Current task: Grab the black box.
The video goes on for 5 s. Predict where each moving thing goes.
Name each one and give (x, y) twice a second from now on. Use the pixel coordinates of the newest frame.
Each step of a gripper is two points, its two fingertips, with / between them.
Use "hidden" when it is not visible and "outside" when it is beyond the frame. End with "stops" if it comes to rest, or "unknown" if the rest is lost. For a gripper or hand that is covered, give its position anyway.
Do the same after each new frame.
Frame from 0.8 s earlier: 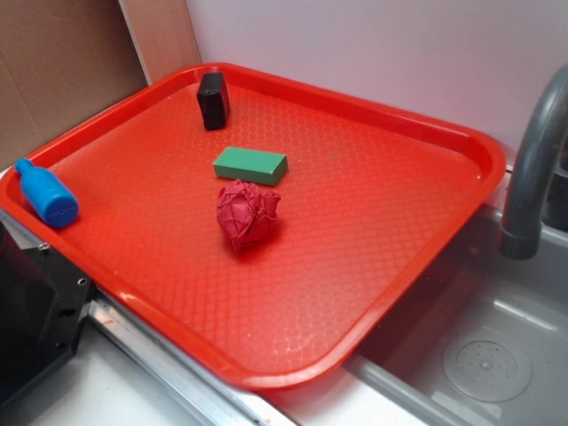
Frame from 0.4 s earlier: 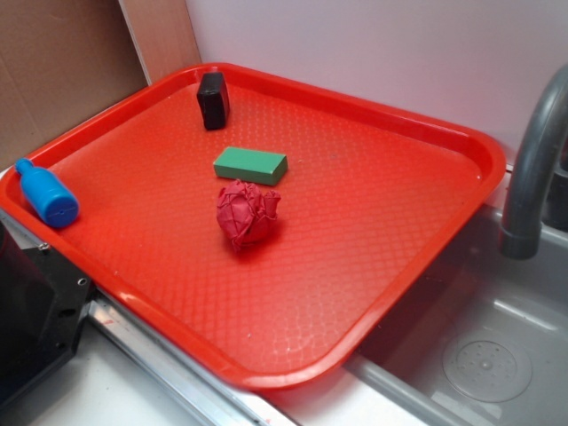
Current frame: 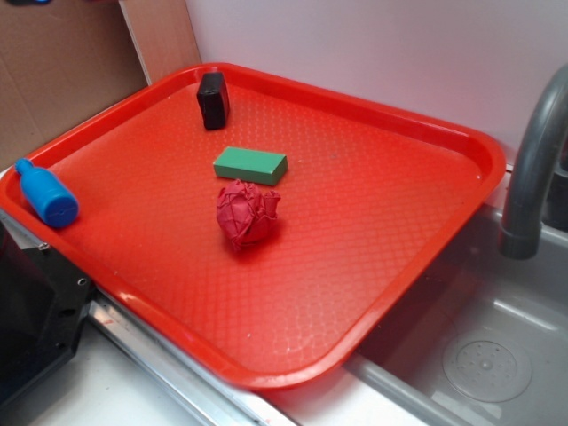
black box: (213, 100) (213, 100) (213, 100) (213, 100) (213, 100) (224, 99) (220, 99) (216, 99) (216, 97) (205, 68) (192, 41)
robot's right gripper: (64, 12)/(126, 5) (100, 28)/(163, 12) (108, 27)/(172, 22) (149, 55)/(208, 55) (158, 75)/(212, 74) (193, 83)/(246, 81) (197, 82)/(250, 80) (196, 96)/(249, 94) (206, 101)/(244, 100) (207, 89)/(242, 88) outside

